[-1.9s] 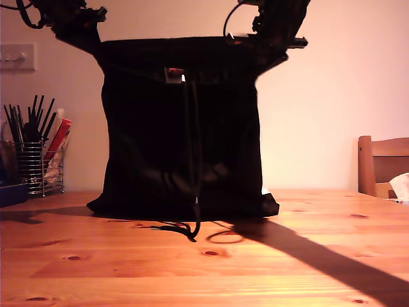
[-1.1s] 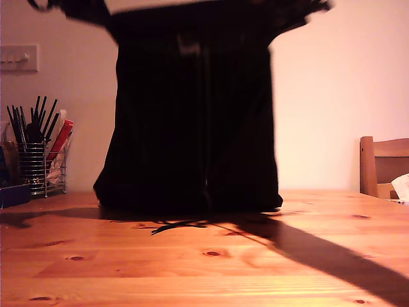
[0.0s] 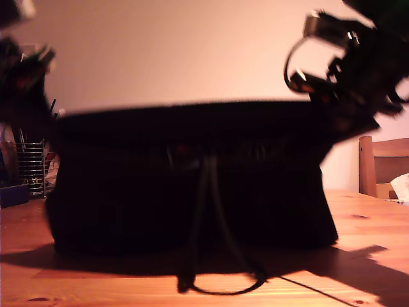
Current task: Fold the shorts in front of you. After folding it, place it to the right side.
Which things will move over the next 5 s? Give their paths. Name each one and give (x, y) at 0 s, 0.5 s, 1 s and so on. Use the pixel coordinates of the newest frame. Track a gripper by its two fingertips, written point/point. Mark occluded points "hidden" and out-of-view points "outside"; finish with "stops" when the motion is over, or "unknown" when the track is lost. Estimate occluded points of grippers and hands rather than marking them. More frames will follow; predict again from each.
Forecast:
black drawstring shorts: (193, 179) (195, 215) (202, 236) (207, 231) (210, 214) (207, 200) (200, 191) (192, 182) (177, 166) (174, 177) (180, 194)
robot's left gripper: (55, 142)/(56, 142) (16, 210)/(17, 209) outside outside outside outside outside (6, 86)/(7, 86) (26, 54)/(27, 54) (41, 81)/(42, 81) (69, 128)/(70, 128)
robot's right gripper: (309, 156)/(310, 157) (344, 215)/(346, 215) (375, 258)/(376, 259) (402, 230)/(404, 231) outside outside (389, 116)/(391, 117) (344, 121)/(346, 122) (311, 100)/(312, 101) (293, 109)/(294, 109) (292, 146)/(293, 146)

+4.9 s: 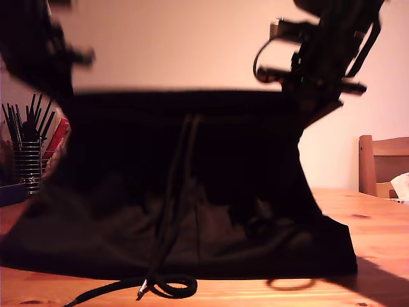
black drawstring shorts: (181, 192) (180, 201) (178, 211) (177, 213) (173, 212) (163, 213) (159, 219) stops
robot's left gripper: (64, 103)/(65, 103) (76, 163)/(77, 163) (72, 185)/(72, 185) (65, 170)/(80, 172) (68, 156)/(87, 158) (54, 149)/(77, 154) (66, 148)/(92, 149) (97, 149)/(114, 143) (184, 153)/(184, 153) (232, 209)/(233, 209) (232, 243)/(233, 242)
robot's right gripper: (292, 136)/(293, 136) (281, 174)/(282, 174) (269, 189)/(270, 189) (263, 176)/(278, 176) (253, 161)/(271, 162) (266, 171)/(285, 167) (264, 172)/(283, 169) (259, 173)/(273, 172) (269, 175)/(269, 175) (282, 178)/(283, 178) (284, 181)/(285, 181)

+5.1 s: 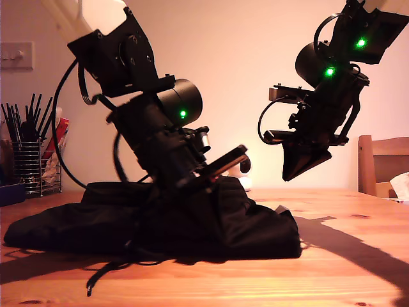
black drawstring shorts: (160, 221) (149, 228) (122, 244) (125, 244) (128, 243) (128, 243) (156, 246) (195, 251) stops
robot's left gripper: (226, 251)/(227, 250) (181, 261)/(181, 260) (56, 291)/(57, 291) (151, 176)/(151, 176) (114, 167)/(114, 167) (111, 214)/(111, 214) (143, 214)/(143, 214) (225, 209)/(226, 209) (228, 180)/(228, 180) (209, 120)/(209, 120) (157, 72)/(158, 72)
robot's right gripper: (284, 181)/(285, 181) (284, 181)/(285, 181) (279, 180)/(280, 180) (257, 173)/(257, 173) (235, 173)/(235, 173) (233, 174)/(234, 174) (233, 174)/(234, 174) (261, 161)/(262, 161) (270, 146)/(271, 147) (303, 120)/(303, 120) (348, 90)/(349, 90)

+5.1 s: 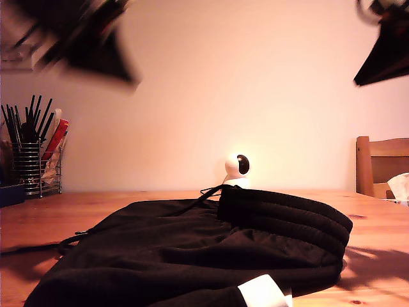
black drawstring shorts: (195, 251) (195, 251) (195, 251) (195, 251) (198, 251) (206, 249) (212, 242) (216, 233) (210, 212) (208, 211) (211, 205)
robot's left gripper: (142, 82)/(142, 82) (93, 174)/(93, 173) (73, 205)/(69, 221) (33, 268)/outside (63, 277)/outside (82, 305)/outside (87, 298)/outside (129, 196)/(128, 198) (157, 129)/(157, 129) (158, 128)/(158, 128) (173, 118)/(173, 118)
robot's right gripper: (355, 85)/(355, 85) (341, 93)/(342, 93) (317, 85)/(317, 85) (311, 76)/(311, 76) (306, 70)/(306, 70) (305, 68)/(305, 68) (302, 66)/(303, 67) (244, 43)/(251, 57) (217, 152)/(230, 153) (207, 189)/(222, 186) (185, 176)/(205, 179)

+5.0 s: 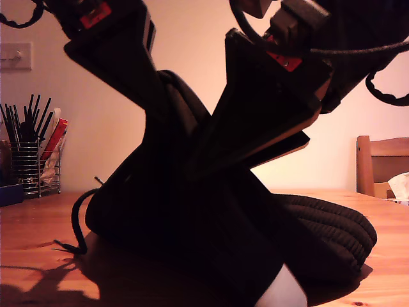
black drawstring shorts: (211, 205) (204, 185) (201, 192) (199, 178) (206, 166) (206, 176) (201, 200) (197, 224) (190, 236) (182, 241) (179, 243)
robot's left gripper: (173, 118)/(173, 118) (183, 64)/(183, 63) (151, 78)/(150, 77) (73, 84)/(71, 81) (31, 26)/(28, 21) (98, 71)/(98, 68) (102, 87)/(102, 86) (105, 139)/(105, 138) (107, 199)/(108, 198) (111, 202)/(117, 200) (104, 198)/(115, 196)
robot's right gripper: (185, 176)/(205, 179) (201, 200)/(217, 193) (228, 238)/(230, 236) (303, 195)/(303, 196) outside (329, 137)/(328, 137) (265, 126)/(265, 125) (238, 167)/(239, 166) (214, 198)/(215, 197) (200, 188)/(208, 180) (189, 152)/(201, 148)

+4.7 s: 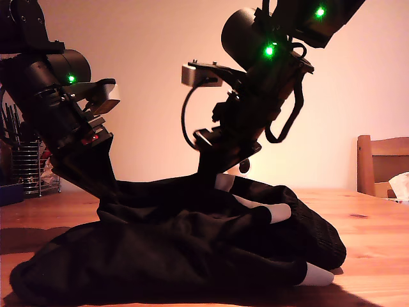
robot's left gripper: (110, 202)/(118, 200) (111, 180)/(122, 178) (128, 176)/(128, 176) (142, 196)/(142, 196) (136, 232)/(136, 232) (110, 246)/(110, 246) (116, 260)/(116, 260) (120, 200)/(120, 200) (157, 148)/(157, 148) (151, 135)/(151, 135) (167, 171)/(167, 171)
robot's right gripper: (197, 184)/(208, 178) (189, 144)/(201, 141) (190, 165)/(191, 165) (191, 177)/(192, 177) (206, 252)/(207, 252) (245, 243)/(246, 242) (234, 209)/(234, 209) (225, 205)/(226, 205) (233, 137)/(238, 138) (265, 88)/(270, 89) (275, 127)/(281, 129)

